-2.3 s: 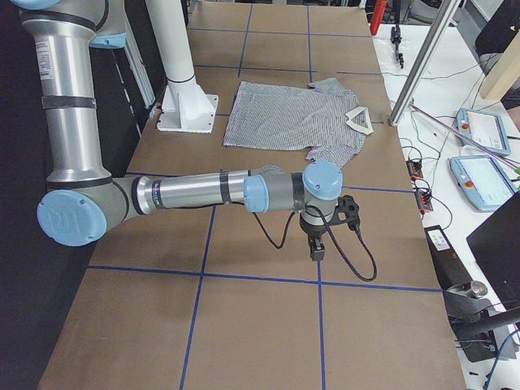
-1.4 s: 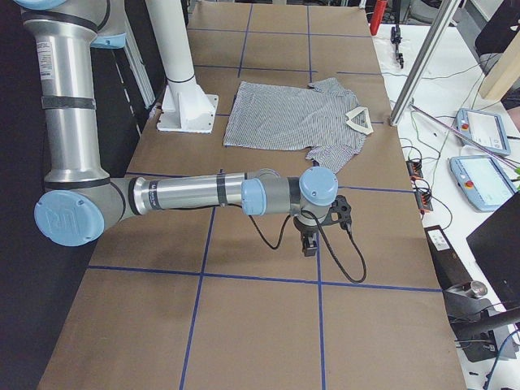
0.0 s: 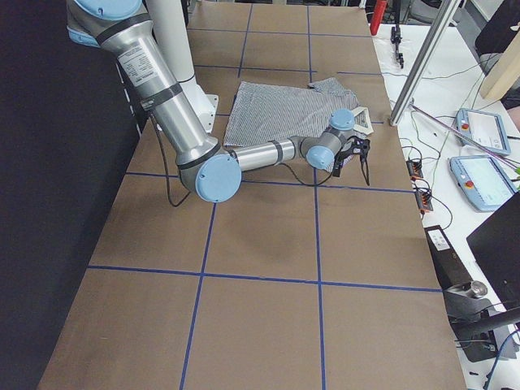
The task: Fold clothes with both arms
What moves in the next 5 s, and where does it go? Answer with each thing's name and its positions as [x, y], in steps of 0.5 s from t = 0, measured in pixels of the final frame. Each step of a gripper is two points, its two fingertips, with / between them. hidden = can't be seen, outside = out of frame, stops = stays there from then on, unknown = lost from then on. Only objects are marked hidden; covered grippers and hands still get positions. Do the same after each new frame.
robot's left gripper: outside outside outside outside outside outside outside outside outside [298, 6]/[293, 7] [311, 41]/[310, 45]
robot's right gripper: [342, 158]/[338, 176] [340, 160]/[336, 174] [339, 166]/[336, 175] [337, 171]/[337, 172] [337, 155]/[336, 155] [332, 130]/[332, 130] [338, 126]/[338, 126] [341, 125]/[341, 125] [343, 118]/[339, 128] [345, 110]/[338, 126] [348, 120]/[341, 138]

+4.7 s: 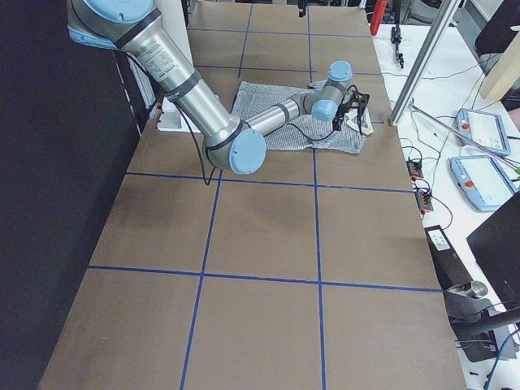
robot's left gripper: [303, 20]/[301, 22] [319, 55]/[320, 61] [333, 70]/[334, 77] [335, 77]/[335, 83] [334, 78]/[335, 83] [335, 81]/[335, 81] [335, 77]/[335, 77] [327, 76]/[327, 77] [325, 77]/[325, 77] [325, 82]/[325, 82] [326, 97]/[326, 97]
robot's right gripper: [346, 114]/[339, 130] [349, 123]/[343, 142] [345, 125]/[339, 144] stops

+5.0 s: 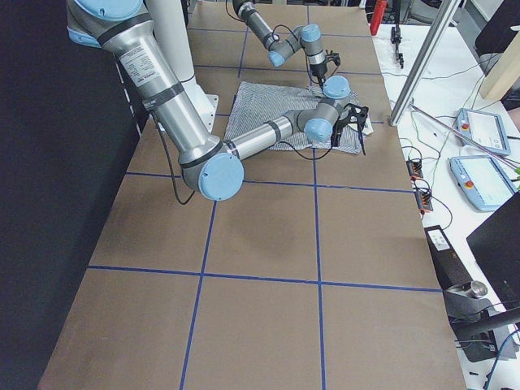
robot's left gripper: [326, 98]/[326, 98] [331, 101]/[331, 101] [336, 102]/[336, 102] [336, 101]/[337, 102] [323, 89]/[325, 94] [303, 78]/[304, 81] [302, 79]/[302, 83] [302, 80]/[303, 84] [302, 80]/[303, 84] [302, 79]/[303, 83] [280, 79]/[282, 83]
robot's right gripper: [342, 126]/[337, 145] [342, 126]/[337, 144] [342, 126]/[337, 144] [341, 125]/[336, 144] [331, 119]/[323, 136] [279, 114]/[269, 128] [242, 127]/[231, 138] [230, 139]/[220, 147] [228, 142]/[222, 147] [225, 141]/[225, 141] [225, 137]/[225, 137]

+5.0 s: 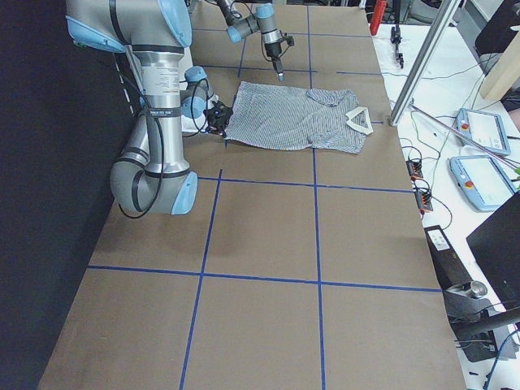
robot's left gripper: [278, 79]/[280, 82] [252, 77]/[255, 83] [244, 81]/[246, 87] [242, 83]/[244, 88] [241, 84]/[242, 89] [241, 85]/[242, 88] [239, 86]/[239, 86] [221, 78]/[221, 79] [225, 77]/[225, 77] [261, 79]/[261, 79] [299, 77]/[299, 77]
robot's right gripper: [225, 137]/[225, 137] [224, 139]/[223, 139] [223, 139]/[223, 139] [223, 139]/[223, 139] [223, 138]/[223, 138] [223, 138]/[223, 138] [222, 137]/[222, 138] [212, 138]/[211, 138] [222, 131]/[222, 131] [260, 128]/[260, 128] [305, 136]/[305, 136]

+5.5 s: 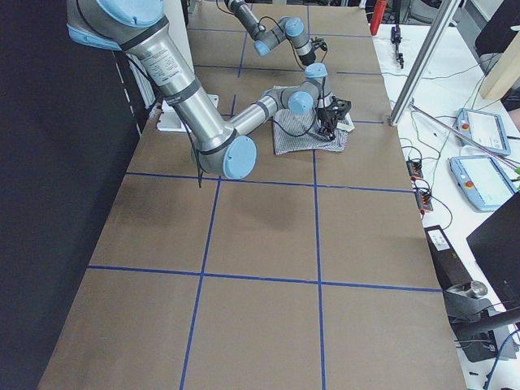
robot's left gripper: [318, 82]/[318, 82] [325, 81]/[325, 81] [326, 82]/[326, 82] [326, 79]/[326, 79] [322, 71]/[323, 71] [321, 71]/[321, 71] [322, 77]/[322, 77] [324, 82]/[324, 82] stops
robot's right gripper: [332, 139]/[332, 139] [341, 142]/[341, 143] [341, 143]/[341, 143] [338, 141]/[338, 141] [325, 136]/[325, 136] [323, 137]/[323, 137] [334, 142]/[334, 142] [338, 146]/[338, 146] [340, 144]/[338, 146] [341, 138]/[337, 145] [313, 135]/[307, 144]

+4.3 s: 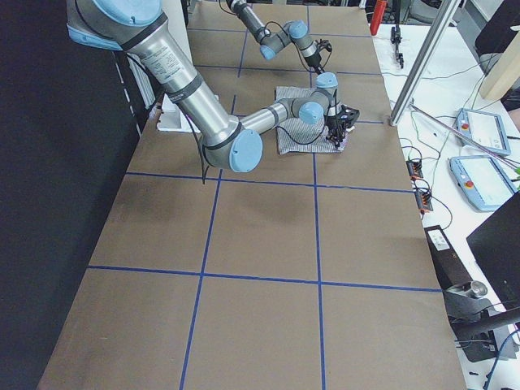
striped polo shirt: [312, 119] [312, 119] [312, 119] [312, 119] [312, 119] [312, 119] [292, 127] [269, 134] [262, 135] [255, 136] [253, 136]
robot's left gripper: [325, 83]/[326, 84] [326, 82]/[327, 84] [325, 82]/[326, 84] [325, 81]/[326, 83] [325, 81]/[326, 83] [325, 81]/[326, 83] [325, 81]/[326, 83] [324, 80]/[326, 81] [309, 80]/[311, 80] [273, 88]/[276, 88] [258, 95]/[263, 99]
robot's right gripper: [341, 142]/[338, 146] [329, 134]/[324, 142] [297, 139]/[290, 149] [291, 142]/[284, 152] [290, 146]/[284, 154] [287, 149]/[286, 151] [270, 143]/[269, 143] [218, 136]/[218, 136] [205, 126]/[198, 137] [247, 125]/[235, 141] [272, 129]/[261, 146]

